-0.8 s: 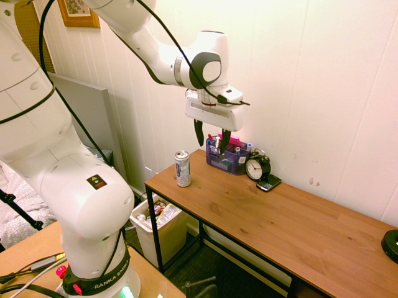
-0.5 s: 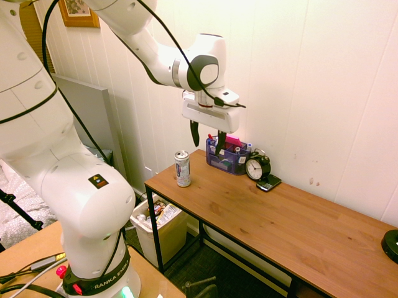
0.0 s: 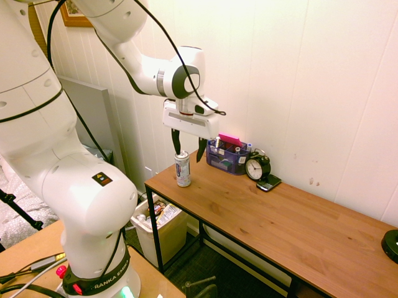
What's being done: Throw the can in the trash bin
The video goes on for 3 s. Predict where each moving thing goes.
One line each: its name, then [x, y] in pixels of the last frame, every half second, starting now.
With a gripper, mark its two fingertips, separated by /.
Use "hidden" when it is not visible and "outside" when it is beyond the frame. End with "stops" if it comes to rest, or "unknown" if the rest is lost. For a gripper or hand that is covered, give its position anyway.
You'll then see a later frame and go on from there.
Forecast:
silver drink can: [183, 169] [183, 169] [183, 169] [183, 169] [178, 169] [163, 166] [146, 161]
gripper: [196, 161]/[178, 154] [185, 163]/[168, 157] [194, 166]/[179, 160] [194, 169]/[179, 163] [186, 168]/[176, 164] [150, 159]/[143, 157] [143, 156]/[138, 154]

